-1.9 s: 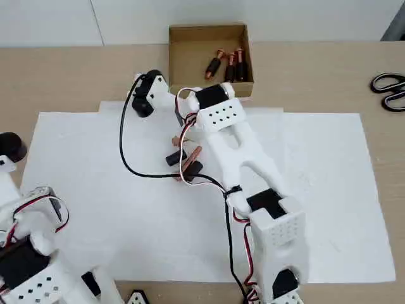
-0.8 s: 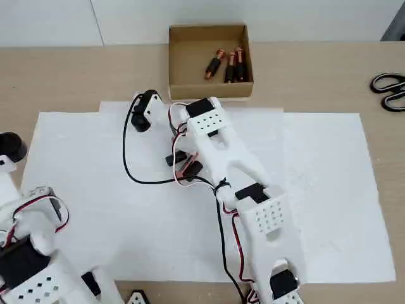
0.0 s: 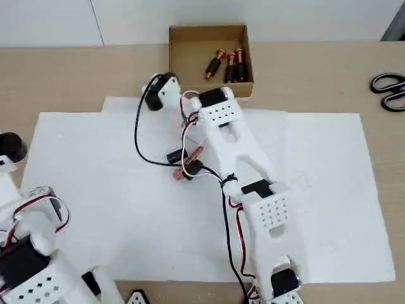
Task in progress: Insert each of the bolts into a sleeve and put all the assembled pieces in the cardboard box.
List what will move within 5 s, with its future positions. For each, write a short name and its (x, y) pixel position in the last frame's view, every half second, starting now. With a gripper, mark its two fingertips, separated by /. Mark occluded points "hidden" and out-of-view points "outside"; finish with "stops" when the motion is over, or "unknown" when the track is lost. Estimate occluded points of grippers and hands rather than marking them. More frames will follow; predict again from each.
copper-coloured bolt: hidden (193, 123) (164, 149) (148, 157) (139, 163) (139, 164) stops
left gripper: (42, 193)/(49, 189) (42, 193)/(49, 189) (42, 193)/(49, 189) (42, 193)/(49, 189) (42, 193)/(49, 189) (42, 193)/(50, 189) (42, 193)/(50, 189) (45, 192)/(53, 189) (50, 190)/(58, 187) (55, 188)/(63, 186) (56, 188)/(64, 186)
right gripper: (192, 134)/(198, 128) (188, 122)/(196, 119) (159, 144)/(168, 144) (144, 151)/(153, 152) (139, 152)/(148, 154) (148, 143)/(160, 145) (158, 134)/(172, 137) (164, 134)/(178, 135) (167, 141)/(179, 137) (171, 149)/(181, 138) (168, 147)/(180, 141)

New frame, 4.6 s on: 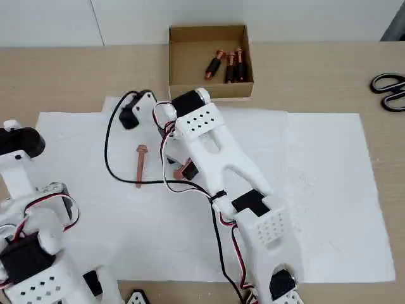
black sleeve: (177, 156) (177, 156) (177, 156) (177, 156) (177, 156) (177, 156) (177, 156) (176, 155) (180, 143) (196, 132) (219, 148)
right gripper: (171, 150)/(182, 139) (167, 146)/(179, 141) (162, 142)/(177, 144) (161, 138)/(176, 144) (164, 140)/(175, 152) (167, 144)/(177, 158) (169, 145)/(178, 160) (172, 149)/(180, 162) (177, 136)/(185, 148) (192, 126)/(202, 134) (212, 144)/(226, 144)

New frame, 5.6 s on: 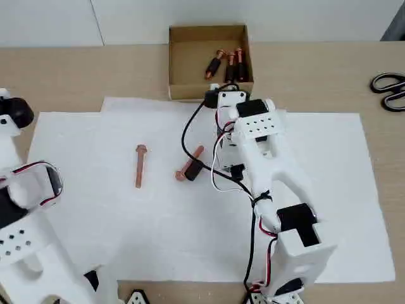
copper-coloured bolt: (140, 166) (140, 166) (140, 166) (140, 166) (140, 166) (140, 166) (137, 157) (134, 149) (128, 134) (118, 133) (120, 131)
black sleeve: (237, 170) (240, 177) (241, 178) (242, 179) (243, 176) (244, 168) (244, 168) (244, 168) (244, 166) (246, 155) (249, 144)
left gripper: (46, 184)/(54, 181) (50, 191)/(58, 189) (60, 182)/(74, 181) (70, 173)/(90, 173) (91, 166)/(112, 166) (128, 161)/(145, 161) (129, 150)/(143, 151) (130, 140)/(141, 141) (125, 123)/(135, 124) (113, 123)/(125, 124) (114, 127)/(127, 128)
right gripper: (229, 167)/(243, 165) (233, 174)/(247, 172) (234, 175)/(248, 173) (235, 176)/(249, 174) (236, 174)/(250, 171) (236, 166)/(251, 163) (236, 166)/(251, 163) (236, 166)/(251, 163) (236, 165)/(251, 161) (238, 156)/(253, 151) (241, 147)/(256, 141)

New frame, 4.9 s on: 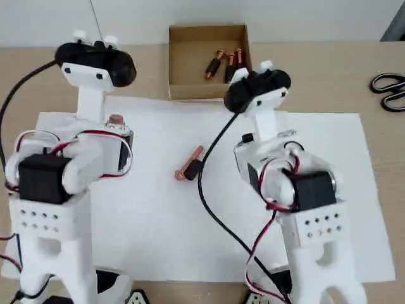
copper-coloured bolt: (116, 132) (134, 129) (152, 128) (168, 111) (201, 107) (201, 112) (208, 122) (209, 123) (209, 126) stops
black sleeve: (249, 143) (252, 148) (244, 138) (231, 148) (227, 156) (222, 158) (219, 165) stops
left gripper: (111, 127)/(123, 129) (127, 123)/(140, 125) (146, 122)/(159, 125) (161, 104)/(176, 106) (194, 98)/(211, 102) (194, 104)/(210, 107) (201, 115)/(217, 118) (202, 116)/(218, 118) (202, 119)/(218, 122) stops
right gripper: (241, 146)/(256, 140) (243, 151)/(259, 144) (235, 143)/(251, 136) (223, 150)/(239, 145) (218, 157)/(235, 153) (213, 160)/(230, 155) (211, 167)/(227, 161) stops

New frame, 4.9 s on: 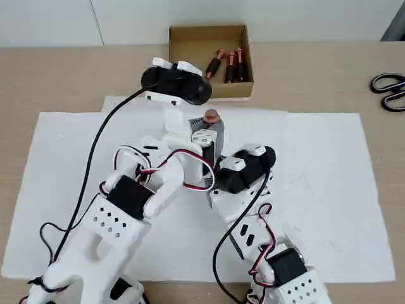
copper-coloured bolt: (211, 125) (211, 132) (210, 140) (210, 149) (213, 159) (214, 162) (215, 162) (235, 157) hidden hidden hidden
black sleeve: (218, 165) (217, 165) (216, 166) (215, 167) (216, 167) (215, 167) (216, 166) (235, 161) hidden hidden hidden
left gripper: (204, 118)/(219, 122) (204, 126)/(219, 130) (203, 135)/(217, 138) (203, 145)/(218, 148) (205, 155)/(220, 159) (199, 146)/(224, 158) (161, 133)/(190, 139) (67, 167)/(97, 159) (62, 172)/(92, 164) (56, 177)/(88, 169) (53, 180)/(85, 173)
right gripper: (210, 167)/(226, 162) (209, 167)/(224, 162) (208, 168)/(224, 163) (207, 168)/(223, 163) (207, 168)/(223, 163) (207, 168)/(223, 163) (208, 167)/(224, 163) (227, 158)/(242, 155) (217, 120)/(231, 116) (207, 81)/(220, 78) (200, 56)/(211, 53)

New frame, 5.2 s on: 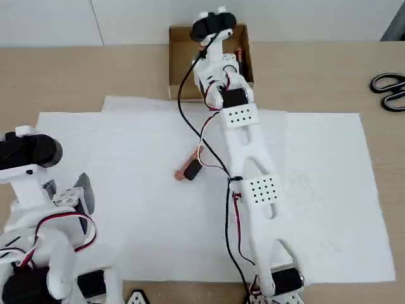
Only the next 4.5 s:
copper-coloured bolt: (204, 56) (193, 67) (180, 75) stops
black sleeve: hidden (194, 69) (181, 79) stops
left gripper: (53, 180)/(85, 173) (53, 180)/(85, 173) (54, 181)/(86, 174) (54, 181)/(86, 174) (58, 182)/(88, 175) (60, 174)/(93, 169) (77, 157)/(109, 156) (96, 151)/(124, 153) (95, 156)/(124, 158) (93, 161)/(123, 163)
right gripper: (199, 60)/(211, 57) (199, 61)/(219, 55) (202, 60)/(223, 55) (209, 73)/(230, 71) (215, 73)/(235, 71) (249, 108)/(270, 107) (272, 140)/(292, 145) (256, 154)/(274, 160) (223, 157)/(242, 160) (190, 161)/(209, 160)

